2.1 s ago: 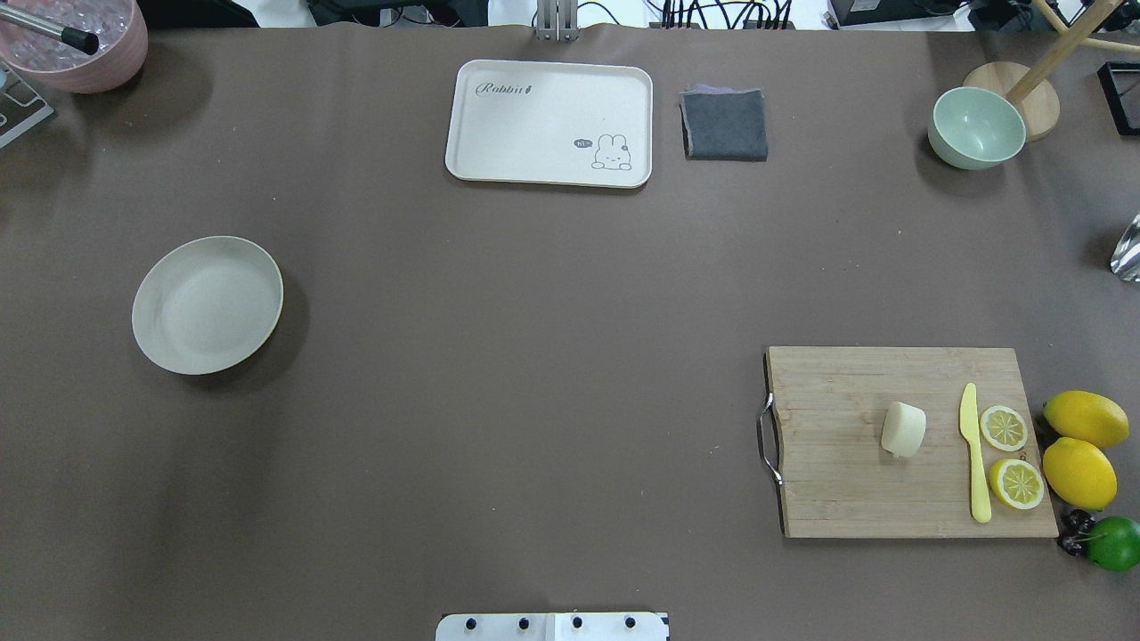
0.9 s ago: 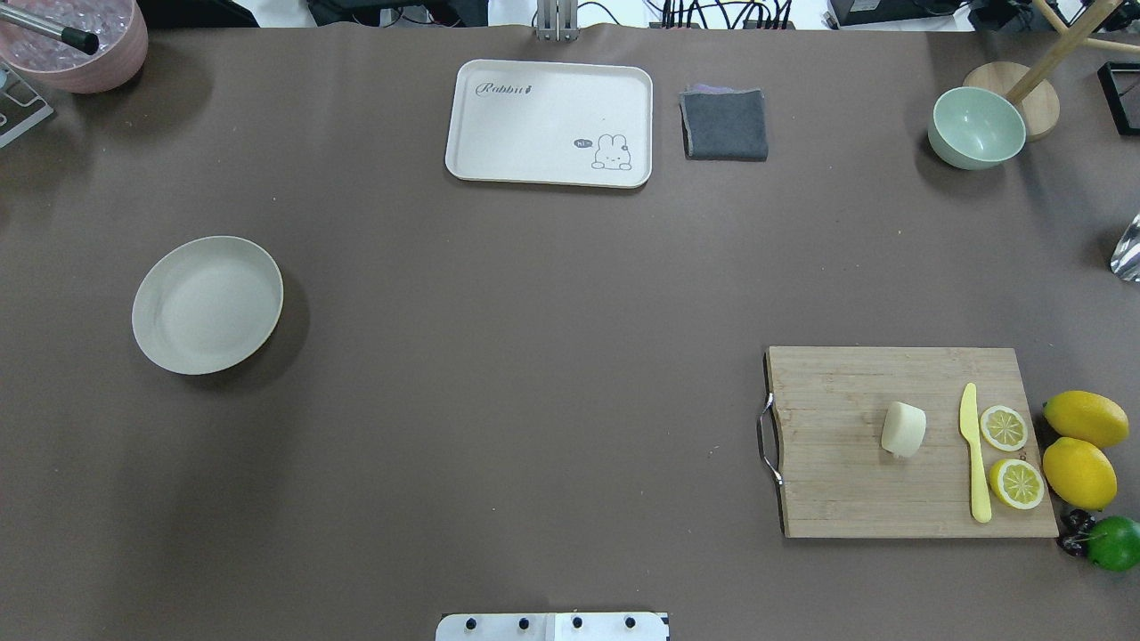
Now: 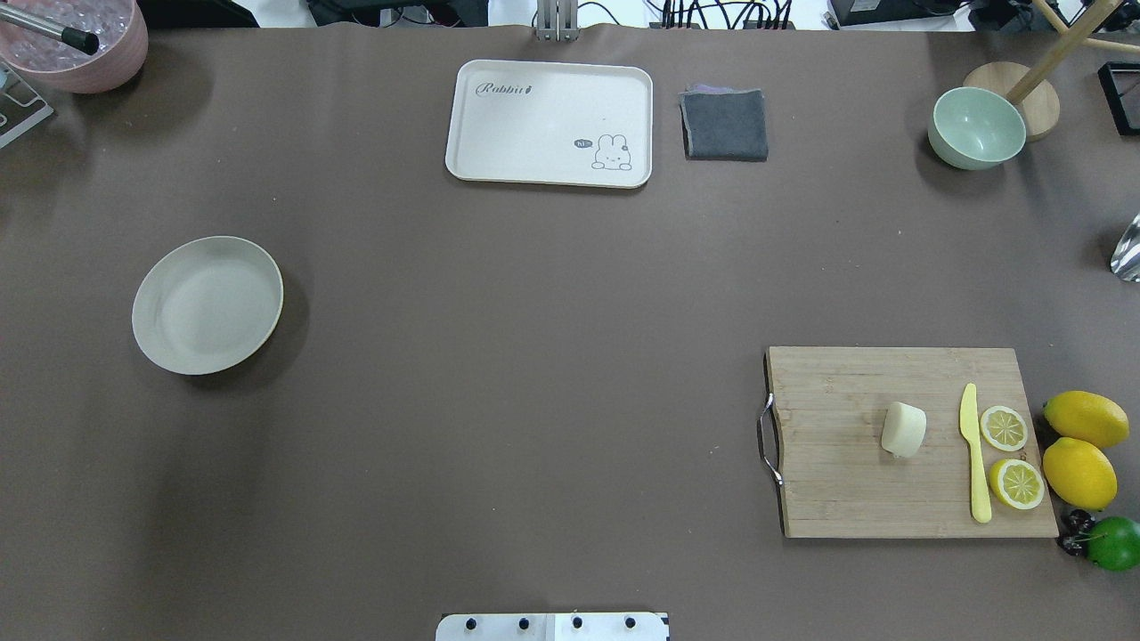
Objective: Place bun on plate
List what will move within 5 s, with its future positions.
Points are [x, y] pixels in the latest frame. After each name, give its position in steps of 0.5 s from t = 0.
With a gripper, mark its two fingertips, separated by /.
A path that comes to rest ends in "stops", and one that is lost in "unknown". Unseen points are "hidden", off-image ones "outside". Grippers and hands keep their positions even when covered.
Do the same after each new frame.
round cream plate: [208, 304] [208, 304] [208, 304] [208, 304] [213, 306] [243, 311] [348, 309] [452, 307] [509, 313] stops
robot's left gripper: outside outside [16, 286]/[70, 302] [93, 291]/[141, 300] [131, 301]/[162, 307] [170, 293]/[173, 293] [283, 281]/[285, 281] [389, 305]/[391, 305] [436, 319]/[438, 319] stops
robot's right gripper: outside outside [1079, 295]/outside [998, 309]/[1065, 312] [972, 333]/[1038, 341] [946, 352]/[1012, 361] [924, 370]/[990, 381] [895, 411]/[964, 419] [884, 423]/[951, 430] [879, 413]/[944, 421] [847, 401]/[909, 408]

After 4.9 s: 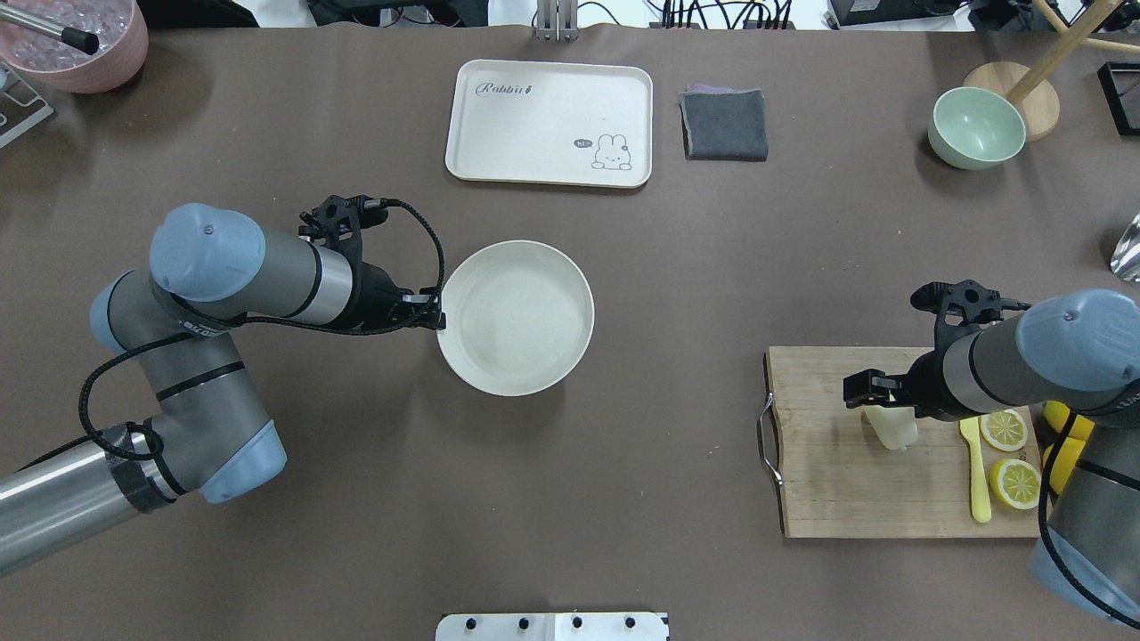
white steamed bun: [891, 424] [891, 425] [893, 429] [895, 433] [859, 416] [771, 377] [644, 338] [558, 310] hidden hidden [549, 308]
robot's left gripper: [439, 321]/[441, 321] [442, 320]/[445, 320] [411, 317]/[460, 309] [301, 234]/[359, 230] [79, 135]/[144, 149] outside outside outside outside outside outside
robot's right gripper: [851, 401]/[914, 409] [852, 403]/[915, 400] [864, 404]/[903, 401] [882, 412]/[890, 412] [852, 395]/[859, 395] [765, 355]/[771, 356] [635, 314]/[640, 315] [531, 285]/[539, 287] [503, 299]/[533, 308] [485, 276]/[550, 295] [585, 217]/[652, 232]

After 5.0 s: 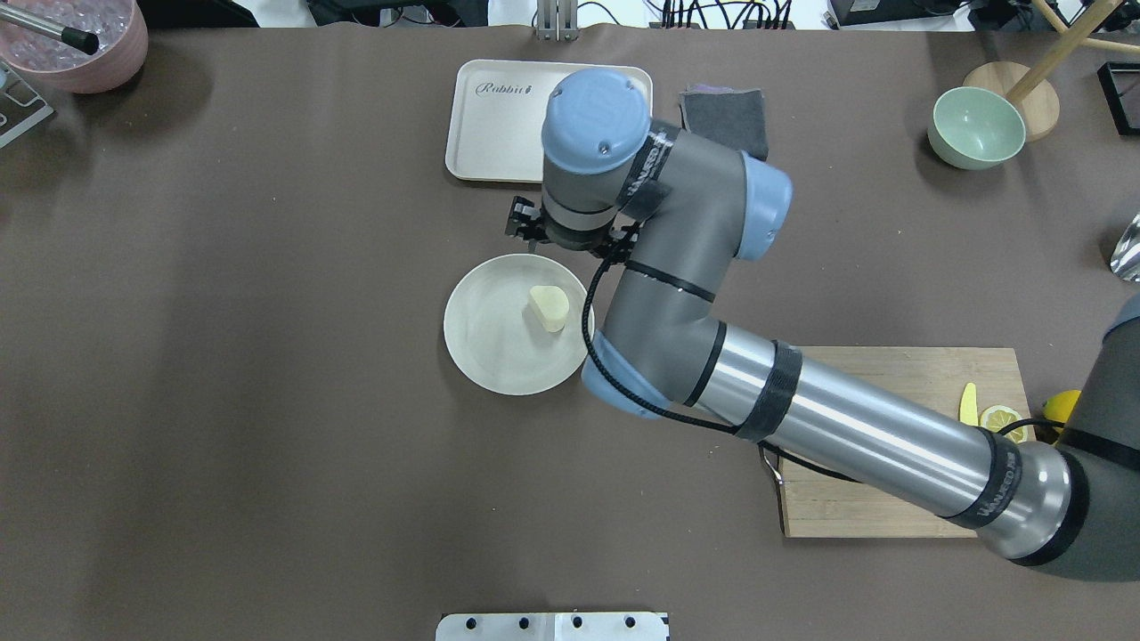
robot's right gripper: [585, 217]/[652, 232] [728, 183]/[799, 190] [949, 194]/[1027, 190] outside outside outside outside outside outside outside outside

